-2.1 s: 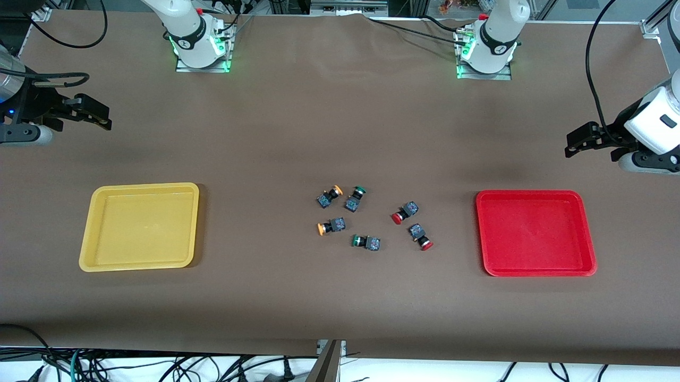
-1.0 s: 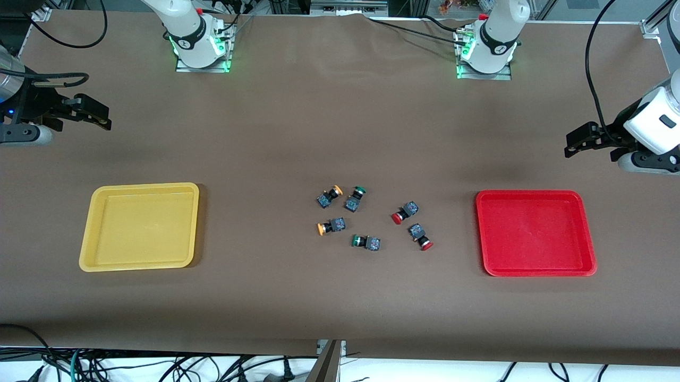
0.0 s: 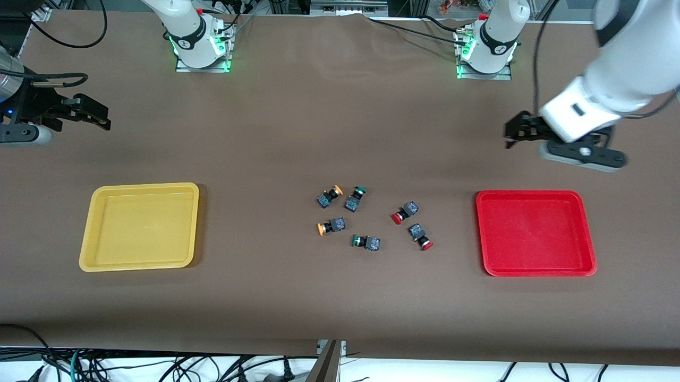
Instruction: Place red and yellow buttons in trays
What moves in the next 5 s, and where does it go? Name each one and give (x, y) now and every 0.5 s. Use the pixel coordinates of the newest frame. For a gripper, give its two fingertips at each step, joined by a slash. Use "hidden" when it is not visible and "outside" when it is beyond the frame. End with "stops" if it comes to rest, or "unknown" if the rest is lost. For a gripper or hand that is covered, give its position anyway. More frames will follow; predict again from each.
yellow push button: (329, 196) (329, 196) (329, 196) (329, 196) (329, 196) (329, 196) (329, 196) (329, 196) (326, 198) (313, 205) (300, 212)
robot's left gripper: (509, 145)/(551, 154) (451, 142)/(489, 155) (430, 143)/(463, 165) (423, 159)/(452, 182) (406, 191)/(431, 211) (401, 198)/(423, 216) (399, 201)/(421, 218) (401, 204)/(414, 214) (407, 209)/(417, 217) (441, 206)/(454, 213) (497, 217)/(511, 217)
robot's right gripper: (62, 128)/(107, 127) (62, 128)/(106, 127) (68, 135)/(112, 134) (89, 165)/(129, 164) (152, 197)/(187, 201) (230, 201)/(259, 212) (287, 197)/(310, 212) (302, 196)/(324, 211) (310, 190)/(332, 205) (314, 189)/(333, 201) (317, 195)/(327, 201)

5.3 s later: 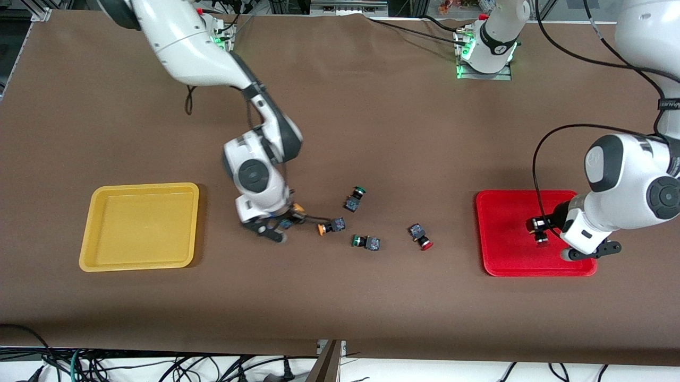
yellow push button: (291, 216) (205, 229) (133, 235) (119, 228) (119, 225) (122, 224) (122, 224) hidden (122, 224) stops
red push button: (540, 231) (526, 236) (515, 239) hidden hidden (515, 239) stops
red push button: (421, 237) (421, 237) (421, 237) (421, 237) (421, 237) (421, 237) (421, 237) hidden (429, 236) (464, 233) (532, 235)
robot's left gripper: (528, 226)/(540, 224) (508, 234)/(519, 232) (507, 237)/(532, 235) (513, 226)/(546, 226) (458, 220)/(490, 215) (409, 233)/(436, 221) (410, 245)/(434, 231) (409, 242)/(424, 234) (416, 243)/(427, 237) (456, 236)/(470, 232) (521, 239)/(536, 239)
robot's right gripper: (282, 216)/(294, 221) (193, 236)/(207, 237) (126, 235)/(139, 234) (115, 228)/(128, 227) (114, 225)/(127, 223) (106, 228)/(131, 225) (133, 237)/(162, 235) (203, 227)/(231, 237) (273, 222)/(292, 242) (315, 213)/(329, 234) (324, 208)/(336, 229)

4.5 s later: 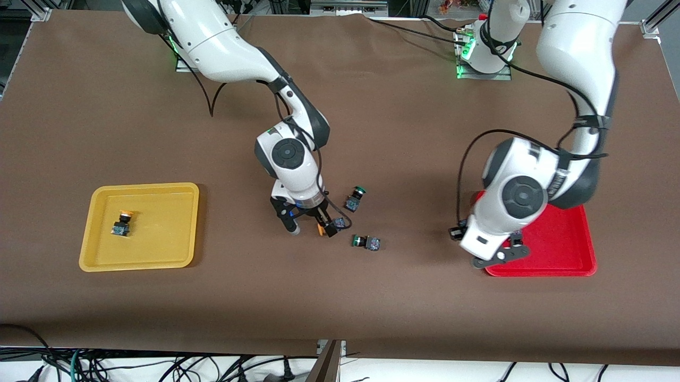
yellow push button: (331, 226) (331, 226) (331, 226) (330, 225) (328, 224) (328, 225) (312, 229) (280, 235) (211, 233) (155, 230) (153, 225)
red push button: (466, 232) (538, 235) (552, 236) (546, 237) stops
robot's left gripper: (462, 236)/(476, 233) (525, 239)/(540, 239) (548, 240)/(562, 242) (538, 237)/(551, 240) (541, 237)/(571, 242) (568, 212)/(605, 214) (564, 185)/(604, 187) (567, 171)/(608, 172) (571, 161)/(614, 162) (573, 155)/(615, 156) (576, 152)/(619, 153)
robot's right gripper: (316, 212)/(330, 233) (325, 208)/(337, 230) (331, 209)/(342, 229) (336, 217)/(340, 224) (329, 212)/(340, 231) (327, 212)/(339, 233) (330, 218)/(338, 229) (282, 228)/(293, 236) (204, 229)/(217, 232) (146, 224)/(160, 225) (149, 218)/(162, 218)

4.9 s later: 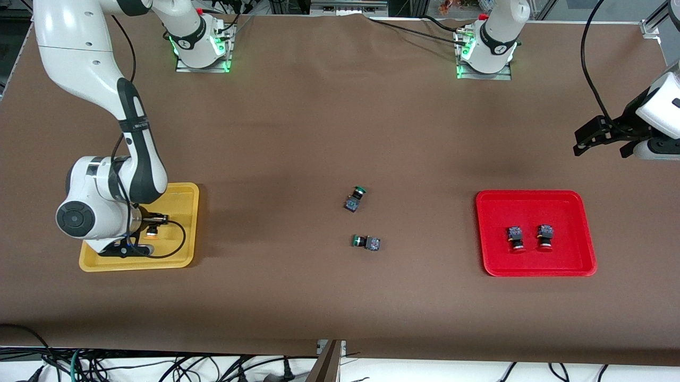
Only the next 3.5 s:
robot's right gripper: (147, 219)/(161, 219) (151, 217)/(165, 218) (126, 222)/(158, 221) (90, 203)/(129, 201) (70, 177)/(113, 173) (36, 135)/(83, 131) (46, 131)/(91, 127) (49, 133)/(93, 129)

